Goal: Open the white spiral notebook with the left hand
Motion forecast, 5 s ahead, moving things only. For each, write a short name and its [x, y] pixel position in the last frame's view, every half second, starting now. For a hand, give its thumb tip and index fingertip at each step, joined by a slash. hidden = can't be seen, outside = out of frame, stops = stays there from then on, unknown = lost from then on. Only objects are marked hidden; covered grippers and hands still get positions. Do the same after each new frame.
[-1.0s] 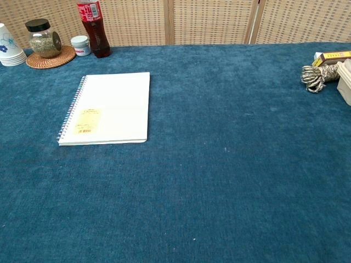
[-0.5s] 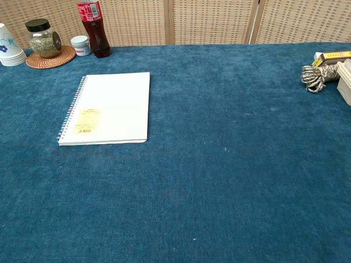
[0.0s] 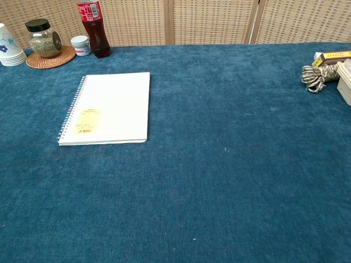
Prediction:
white spiral notebook: [110, 108] [110, 108] [110, 108] [110, 108] [110, 107] [108, 105] [98, 100] [79, 97] [58, 96] [56, 106] [56, 106]
left robot hand: outside [47, 136]/[69, 86] [124, 140]/[152, 94] [144, 140]/[167, 97] [147, 140]/[167, 98] [144, 129]/[162, 90] [119, 104]/[136, 70] [94, 88]/[109, 54] outside outside outside

